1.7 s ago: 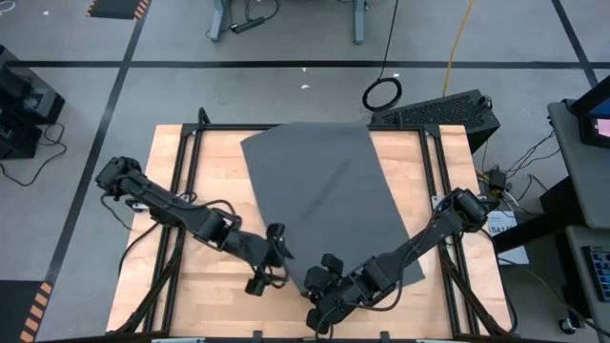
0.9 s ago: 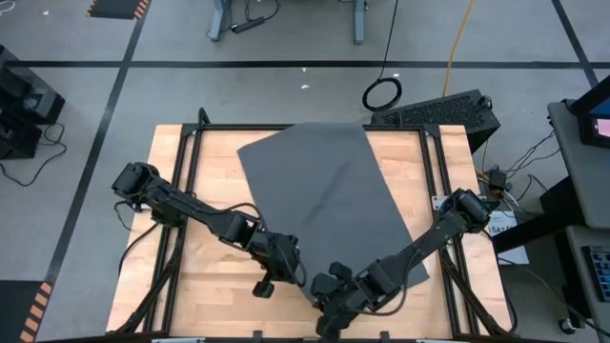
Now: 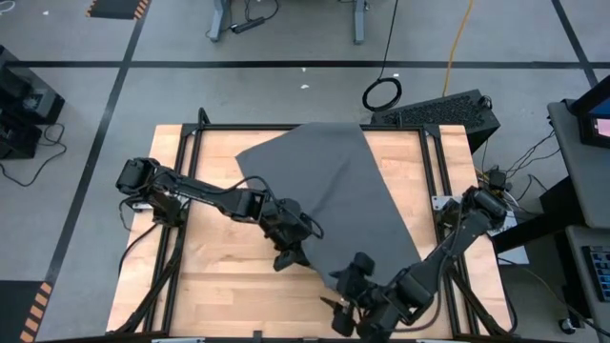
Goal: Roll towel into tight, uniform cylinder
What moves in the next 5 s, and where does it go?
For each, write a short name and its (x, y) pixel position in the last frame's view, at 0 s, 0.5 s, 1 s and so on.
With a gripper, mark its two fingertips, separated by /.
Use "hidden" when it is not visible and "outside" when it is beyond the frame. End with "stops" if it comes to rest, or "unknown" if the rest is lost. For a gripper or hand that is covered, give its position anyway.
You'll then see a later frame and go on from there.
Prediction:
grey towel: (331, 208) (331, 208) (332, 208) (336, 208) (339, 209) (339, 210) (339, 210) (334, 211) (325, 221) (320, 238) (314, 235)
robot's left gripper: (307, 266)/(307, 266) (304, 271)/(304, 271) (305, 270)/(304, 270) (280, 226)/(278, 238) (248, 187)/(245, 198) (246, 171)/(242, 181) (243, 174)/(239, 183) (230, 183)/(230, 183) (214, 212)/(214, 212) (206, 217)/(206, 217) (192, 203)/(192, 203)
robot's right gripper: (322, 297)/(330, 275) (322, 287)/(327, 278) (325, 286)/(325, 285) (340, 298)/(340, 298) (360, 304)/(360, 304) (367, 307)/(367, 307) (368, 305)/(368, 305) (370, 303)/(370, 303) (389, 292)/(389, 292) (407, 313)/(407, 313) (409, 315)/(409, 315)

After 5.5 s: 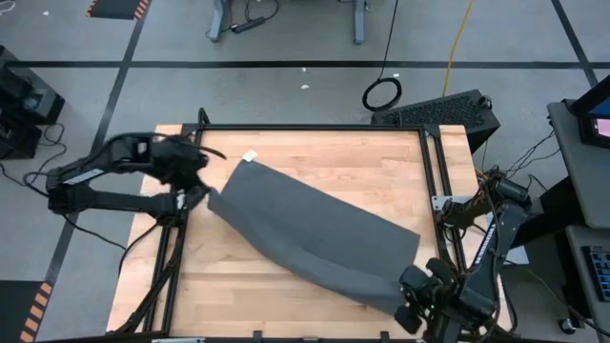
grey towel: (315, 234) (316, 234) (315, 231) (313, 229) (312, 228) (312, 224) (313, 221) stops
robot's left gripper: (210, 190)/(210, 190) (231, 174)/(231, 174) (236, 165)/(236, 165) (233, 158)/(233, 158) (236, 155)/(236, 155) (244, 152)/(244, 152) (240, 152)/(240, 152) (221, 163)/(221, 163) (224, 155)/(224, 155) (238, 147)/(238, 147) (241, 150)/(241, 150)
robot's right gripper: (403, 289)/(403, 289) (417, 273)/(417, 273) (413, 259)/(413, 259) (406, 250)/(406, 250) (405, 243)/(405, 243) (404, 240)/(404, 240) (414, 233)/(414, 233) (408, 250)/(408, 250) (402, 240)/(402, 240) (411, 233)/(411, 233) (410, 223)/(410, 223)

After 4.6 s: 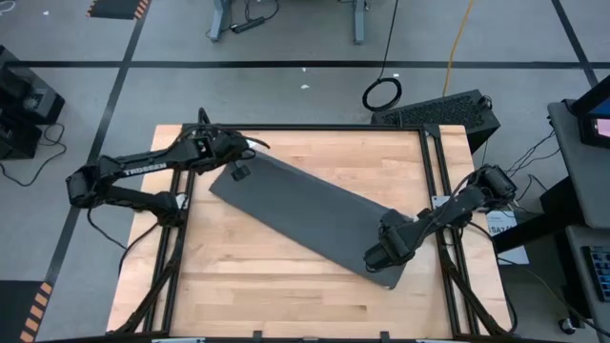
robot's right gripper: (412, 231)/(412, 231) (410, 223)/(410, 223) (409, 220)/(409, 220) (407, 214)/(407, 214) (405, 212)/(410, 209) (402, 218)/(416, 211) (388, 211)/(403, 208) (386, 202)/(397, 194) (395, 214)/(405, 207) (400, 218)/(408, 212) (400, 212)/(411, 206)

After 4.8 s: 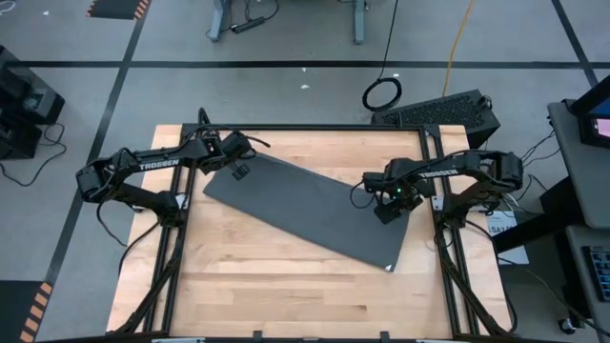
grey towel: (311, 211) (310, 211) (309, 211) (310, 210) (311, 210) (311, 210) (312, 210) (311, 207) (309, 201) (307, 195) (308, 191)
robot's left gripper: (234, 150)/(234, 150) (235, 151)/(235, 151) (235, 151)/(235, 151) (235, 151)/(235, 151) (235, 151)/(235, 151) (235, 151)/(235, 151) (235, 152)/(235, 152) (234, 152)/(234, 152) (230, 151)/(230, 151) (222, 155)/(222, 155) (228, 150)/(228, 150)
robot's right gripper: (401, 217)/(411, 211) (404, 215)/(414, 210) (399, 217)/(407, 214) (402, 213)/(402, 213) (405, 214)/(414, 212) (405, 211)/(413, 210) (407, 211)/(410, 211) (407, 205)/(407, 205) (407, 197)/(407, 197) (401, 182)/(401, 182) (400, 172)/(400, 172)

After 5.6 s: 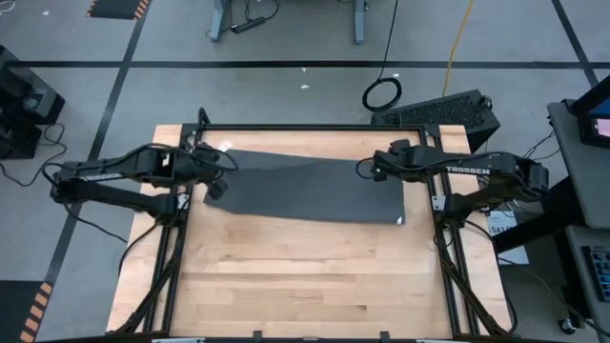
robot's left gripper: (221, 167)/(221, 167) (229, 219)/(229, 219) (206, 175)/(206, 175) (213, 184)/(213, 184) (216, 175)/(216, 175) (214, 171)/(214, 171) (213, 165)/(213, 165) stops
robot's right gripper: (399, 164)/(399, 164) (405, 160)/(405, 160) (402, 155)/(402, 155) (397, 159)/(397, 159) (413, 160)/(413, 160) (407, 203)/(407, 203) (407, 182)/(407, 182) (411, 179)/(411, 179) (414, 184)/(414, 184) (411, 194)/(411, 194) (421, 188)/(421, 188)

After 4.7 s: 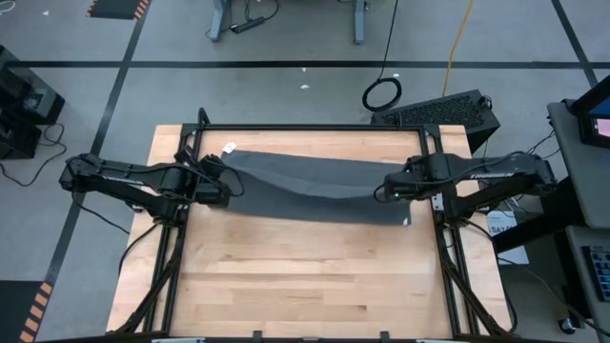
robot's left gripper: (216, 162)/(216, 162) (216, 161)/(216, 161) (219, 162)/(219, 162) (224, 163)/(224, 163) (228, 157)/(229, 158) (220, 152)/(223, 155) (226, 143)/(231, 148) (228, 160)/(229, 167) (222, 161)/(221, 169) (222, 158)/(220, 167) (219, 151)/(219, 152)
robot's right gripper: (414, 192)/(414, 192) (413, 187)/(413, 187) (415, 184)/(415, 184) (412, 182)/(418, 183) (410, 179)/(419, 180) (389, 191)/(397, 191) (386, 196)/(394, 195) (383, 203)/(390, 200) (383, 202)/(390, 199) stops

